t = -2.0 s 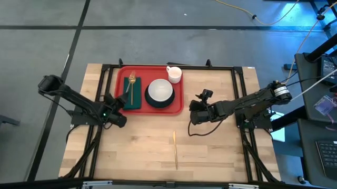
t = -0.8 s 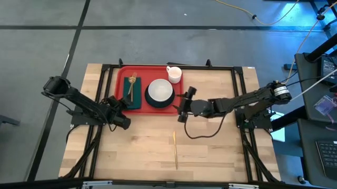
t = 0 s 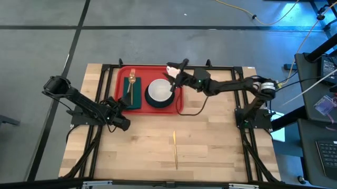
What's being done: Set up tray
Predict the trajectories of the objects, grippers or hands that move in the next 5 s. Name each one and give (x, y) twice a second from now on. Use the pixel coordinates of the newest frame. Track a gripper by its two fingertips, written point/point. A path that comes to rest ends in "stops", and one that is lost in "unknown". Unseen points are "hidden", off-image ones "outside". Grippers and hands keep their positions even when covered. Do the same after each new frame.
robot's left gripper: (130, 93)/(130, 92) (132, 93)/(132, 93) (131, 93)/(132, 92) (132, 93)/(132, 92) (132, 93)/(132, 92) (132, 93)/(132, 93) (132, 95)/(133, 94) (133, 95)/(133, 95) (133, 96)/(133, 96) (134, 97)/(134, 97) (133, 97)/(136, 97)
robot's right gripper: (163, 73)/(166, 64) (142, 76)/(144, 70) (136, 82)/(138, 82) (134, 81)/(136, 80) (132, 84)/(135, 83) (130, 84)/(132, 84) stops

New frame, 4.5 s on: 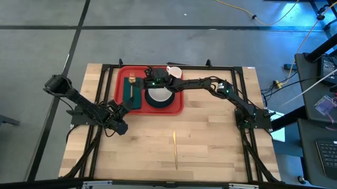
gold fork: (132, 90) (133, 89) (134, 89) (133, 87) (133, 86) (133, 86) (132, 85) (132, 85) (131, 86) (126, 89) (124, 91)
robot's left gripper: (134, 97)/(134, 97) (133, 97)/(136, 97) (140, 94)/(143, 95) (131, 92)/(133, 93) (132, 93)/(136, 94) (129, 92)/(134, 93) (129, 88)/(133, 89) (131, 88)/(131, 88) (131, 88)/(131, 88) (123, 96)/(124, 95) (128, 96)/(129, 96)
robot's right gripper: (131, 83)/(131, 83) (132, 82)/(132, 82) (132, 83)/(132, 83) (133, 80)/(133, 80) (132, 78)/(132, 78) (132, 78)/(132, 78) (131, 78)/(131, 78) (131, 79)/(131, 79) (132, 80)/(133, 79) (137, 72)/(138, 71) (138, 70)/(137, 68)

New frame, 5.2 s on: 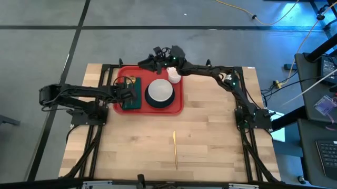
robot's left gripper: (128, 96)/(128, 96) (125, 95)/(125, 95) (126, 96)/(127, 96) (126, 96)/(127, 96) (126, 96)/(127, 96) (126, 96)/(127, 96) (126, 97)/(128, 96) (125, 96)/(128, 96) (126, 84)/(130, 83) (125, 75)/(129, 75) (124, 74)/(128, 75)
robot's right gripper: (139, 67)/(137, 64) (140, 67)/(137, 63) (139, 68)/(137, 64) (139, 68)/(137, 64) (140, 69)/(137, 65) (140, 70)/(137, 66) (140, 70)/(137, 66) (140, 71)/(137, 67) (142, 74)/(139, 70) (146, 84)/(146, 79) (161, 102)/(165, 98)

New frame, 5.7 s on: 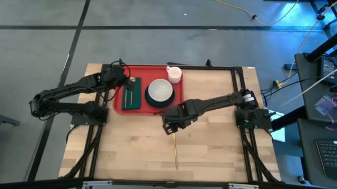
gold knife: (175, 150) (175, 150) (175, 150) (178, 150) (180, 149) (181, 147) (180, 141) (183, 139) stops
robot's left gripper: (126, 75)/(129, 77) (126, 76)/(130, 77) (129, 79)/(132, 80) (129, 79)/(132, 80) (129, 79)/(132, 81) (130, 80)/(133, 82) stops
robot's right gripper: (173, 129)/(180, 126) (174, 138)/(180, 135) (174, 149)/(180, 145) (171, 146)/(175, 144) (173, 150)/(177, 148) (178, 141)/(182, 139) (179, 133)/(182, 130) (181, 134)/(182, 133) (181, 133)/(181, 133) (178, 132)/(178, 132) (177, 135)/(180, 132)

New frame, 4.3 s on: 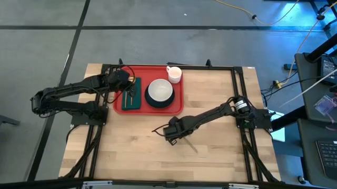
gold knife: (185, 139) (185, 139) (185, 139) (185, 139) (185, 138) (180, 136) (174, 133) hidden (147, 85) (142, 83) (140, 82)
robot's left gripper: (131, 82)/(134, 84) (131, 82)/(134, 84) (131, 82)/(134, 84) (131, 82)/(134, 84) (131, 82)/(134, 84) (131, 83)/(134, 84) (129, 80)/(132, 82) (128, 85)/(130, 87) (125, 75)/(128, 77) (127, 71)/(130, 75) (131, 73)/(134, 78)
robot's right gripper: (179, 133)/(179, 133) (178, 133)/(179, 133) (177, 139)/(182, 134) (178, 139)/(182, 135) (181, 136)/(181, 135) (178, 134)/(178, 134) (163, 125)/(163, 125) (153, 92)/(153, 92) (145, 74)/(145, 74) (142, 73)/(142, 73) (139, 78)/(139, 78)

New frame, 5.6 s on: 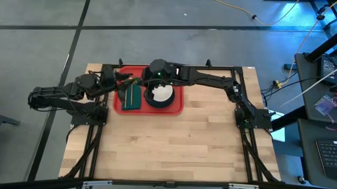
gold knife: (138, 83) (138, 84) (138, 84) (137, 84) (135, 84) (135, 86) (136, 88) stops
robot's left gripper: (133, 74)/(135, 79) (134, 77)/(135, 79) (134, 77)/(134, 77) (133, 74)/(133, 74) (133, 74)/(133, 74) (136, 69)/(136, 69) (138, 73)/(138, 73) (139, 75)/(139, 75) (137, 75)/(137, 75) (139, 74)/(139, 74) (140, 73)/(140, 73)
robot's right gripper: (138, 83)/(138, 83) (137, 85)/(137, 85) (137, 84)/(137, 84) (143, 80)/(144, 78) (159, 84)/(161, 79) stops

